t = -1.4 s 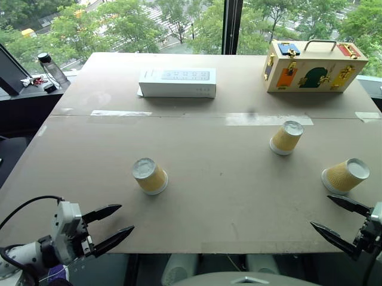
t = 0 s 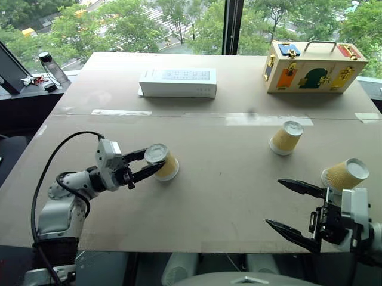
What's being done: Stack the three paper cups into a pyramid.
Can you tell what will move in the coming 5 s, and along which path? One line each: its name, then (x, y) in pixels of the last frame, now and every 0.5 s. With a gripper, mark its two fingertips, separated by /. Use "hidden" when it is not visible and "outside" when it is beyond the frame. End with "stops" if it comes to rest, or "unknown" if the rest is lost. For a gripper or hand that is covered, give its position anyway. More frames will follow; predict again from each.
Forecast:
yellow paper cup: (162, 162) (202, 149) stops
yellow paper cup: (344, 176) (341, 174) (340, 174) (340, 174) (340, 174) (309, 169) (257, 154) (234, 152) (230, 152) stops
left gripper: (153, 149)/(165, 162) (199, 136)/(208, 149) (197, 124)/(207, 140) (209, 144)/(213, 173) (214, 159)/(214, 192) (204, 158)/(207, 190) (176, 162)/(184, 188) (165, 165)/(175, 190) (162, 166)/(173, 192) (164, 162)/(174, 188) (168, 162)/(176, 190)
right gripper: (277, 181)/(266, 220) (286, 178)/(267, 210) (319, 143)/(286, 165) (368, 150)/(330, 158) (364, 158)/(335, 160) (324, 154)/(304, 162) (262, 137)/(250, 151) (236, 135)/(227, 151) (234, 130)/(221, 152) (276, 107)/(256, 127) (287, 115)/(268, 128)

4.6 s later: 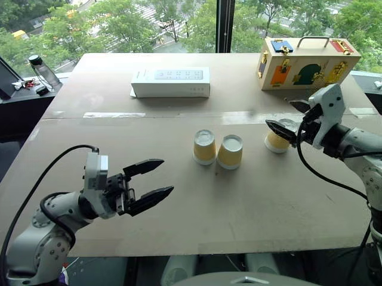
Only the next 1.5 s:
yellow paper cup: (281, 136) (281, 136) (278, 125) (234, 118)
left gripper: (164, 161)/(174, 187) (169, 162)/(177, 191) (167, 157)/(177, 184) (131, 169)/(138, 194)
right gripper: (286, 101)/(265, 121) (287, 118)/(269, 130) (288, 112)/(271, 123) (240, 99)/(226, 118)

